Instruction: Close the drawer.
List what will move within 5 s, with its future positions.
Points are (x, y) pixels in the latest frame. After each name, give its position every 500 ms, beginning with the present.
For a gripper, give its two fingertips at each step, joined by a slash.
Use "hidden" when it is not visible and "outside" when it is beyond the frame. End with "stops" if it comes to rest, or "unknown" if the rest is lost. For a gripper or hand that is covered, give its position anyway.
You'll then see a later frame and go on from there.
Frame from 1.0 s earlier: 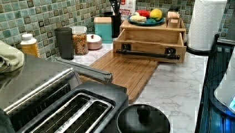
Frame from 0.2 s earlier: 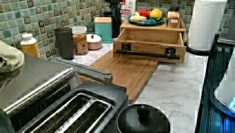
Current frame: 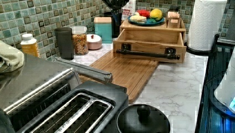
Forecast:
wooden drawer with black handle: (150, 46) (150, 46) (150, 46) (150, 46) (150, 46) (150, 45) (150, 45) (151, 42) (151, 38) stops
black robot gripper: (117, 25)/(119, 25) (120, 40)/(122, 40) (124, 53)/(127, 53) (130, 56)/(133, 55) (136, 58)/(139, 58) (139, 58)/(142, 58) (140, 57)/(143, 57) (142, 52)/(144, 52) (144, 46)/(146, 46) (145, 43)/(147, 43) (145, 43)/(147, 43)

